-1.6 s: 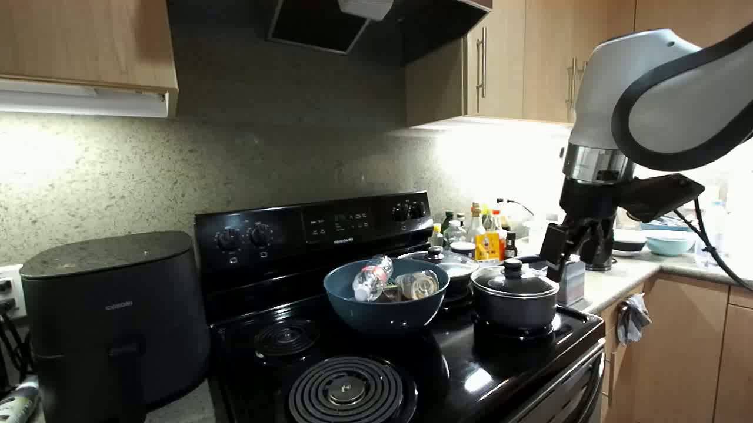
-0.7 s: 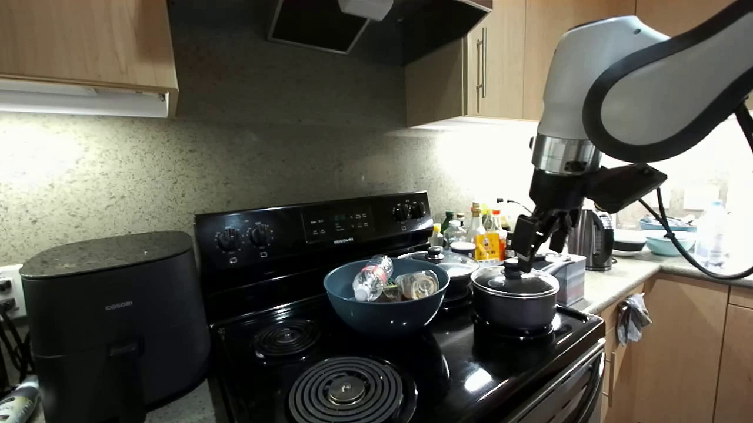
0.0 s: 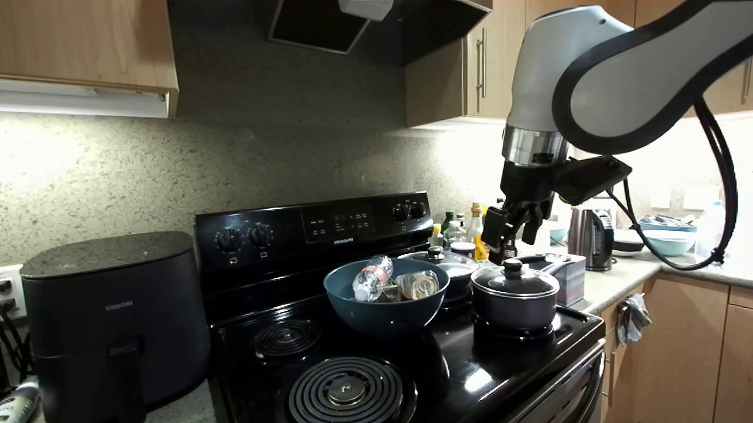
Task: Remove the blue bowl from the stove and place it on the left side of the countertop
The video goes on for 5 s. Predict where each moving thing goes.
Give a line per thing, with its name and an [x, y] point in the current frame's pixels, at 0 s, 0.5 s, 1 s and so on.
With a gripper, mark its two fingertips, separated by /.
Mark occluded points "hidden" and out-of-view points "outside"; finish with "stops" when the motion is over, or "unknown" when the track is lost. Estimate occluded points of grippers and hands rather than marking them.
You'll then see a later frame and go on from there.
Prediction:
blue bowl with bottles: [386, 296] [386, 296] [386, 296] [386, 296] [386, 296] [386, 296] [386, 296] [386, 296] [380, 297] [366, 298] [350, 302]
gripper: [527, 243]/[496, 261] [508, 243]/[470, 256] [487, 242]/[448, 257] [486, 243]/[446, 256] [473, 251]/[432, 257] [479, 260]/[441, 264] [476, 283]/[443, 286] [460, 292]/[445, 292] [448, 289]/[444, 289] [424, 281]/[421, 281] [407, 279]/[403, 280]

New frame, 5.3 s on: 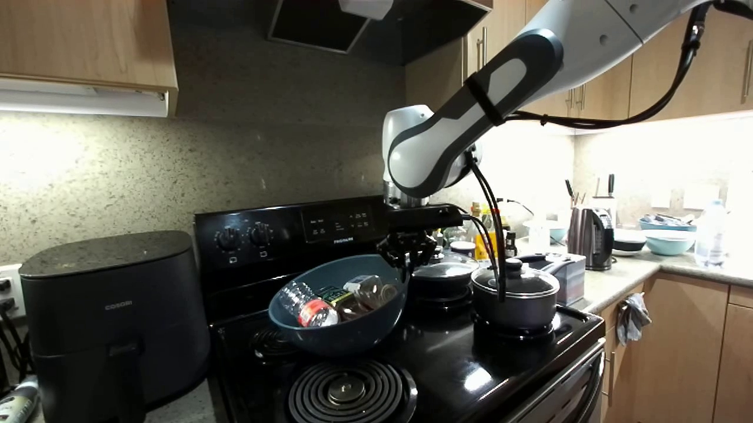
blue bowl with bottles: [340, 304] [327, 309] [310, 326] [303, 347] [288, 361] [281, 363] [284, 359] [285, 353] [249, 358] [199, 382] [174, 405]
gripper: [409, 281]/[405, 281] [399, 275]/[396, 275] [394, 275]/[389, 275] [392, 307]/[388, 308] [381, 315]/[377, 315] [373, 312]/[369, 312] [375, 316]/[371, 317] [375, 313]/[371, 314] [352, 302]/[347, 303] [313, 315]/[307, 315] [297, 356]/[291, 357]

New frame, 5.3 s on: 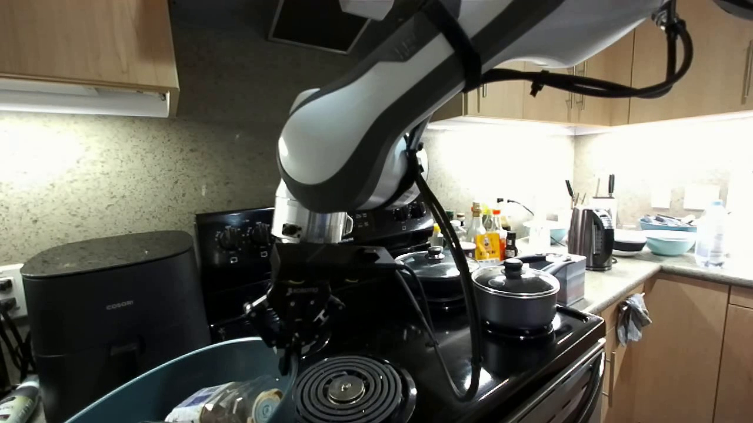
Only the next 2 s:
blue bowl with bottles: [171, 414] [165, 419] [127, 417] stops
gripper: [292, 369]/[286, 370] [268, 402]/[261, 403] [236, 396]/[230, 397] [247, 370]/[228, 371] [259, 333]/[212, 332]

